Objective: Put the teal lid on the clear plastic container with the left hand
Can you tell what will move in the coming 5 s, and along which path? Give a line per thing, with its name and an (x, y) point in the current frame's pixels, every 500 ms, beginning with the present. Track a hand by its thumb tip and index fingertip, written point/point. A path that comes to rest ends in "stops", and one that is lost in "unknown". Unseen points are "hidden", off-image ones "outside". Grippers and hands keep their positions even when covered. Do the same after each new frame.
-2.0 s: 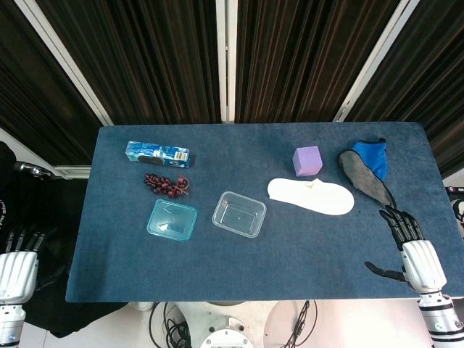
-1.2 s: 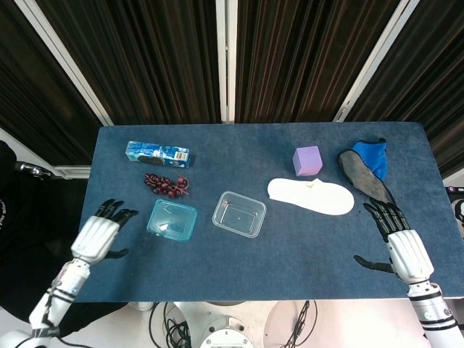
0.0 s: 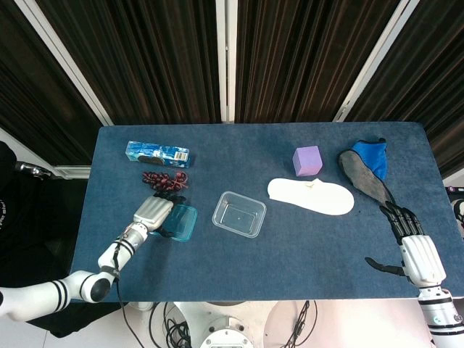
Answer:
teal plastic lid: (173, 221) (167, 233) (165, 237) (165, 237) (166, 238) (170, 235) (178, 229) (213, 218) (239, 218) (246, 216) (242, 214)
left robot hand: (174, 234)/(185, 199) (164, 248)/(178, 210) (147, 259)/(166, 215) (145, 259)/(163, 214) (151, 259)/(167, 215) (162, 257)/(172, 215) (169, 249)/(182, 208) (201, 231)/(223, 197) (224, 232)/(249, 197) (231, 231)/(254, 195) (228, 230)/(251, 194)

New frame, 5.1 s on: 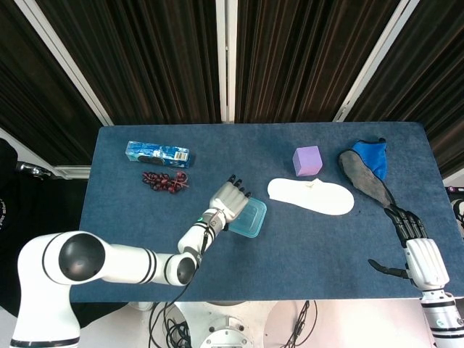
left robot hand: (228, 230)/(250, 194) (225, 229)/(249, 193) (226, 227)/(250, 191) (226, 229)/(247, 193) (218, 228)/(237, 193) (216, 232)/(235, 198) (213, 242)/(232, 208) (207, 249)/(228, 216) (202, 242)/(224, 207) (167, 227)/(181, 187) (99, 244)/(93, 199)
right robot hand: (368, 260)/(385, 210) (369, 260)/(385, 210) (370, 260)/(387, 210) (370, 261)/(387, 210) (369, 262)/(386, 210) (368, 262)/(385, 210) (366, 262)/(383, 210) (365, 262)/(383, 210) (368, 261)/(385, 210) (374, 258)/(391, 206) (378, 256)/(397, 204)

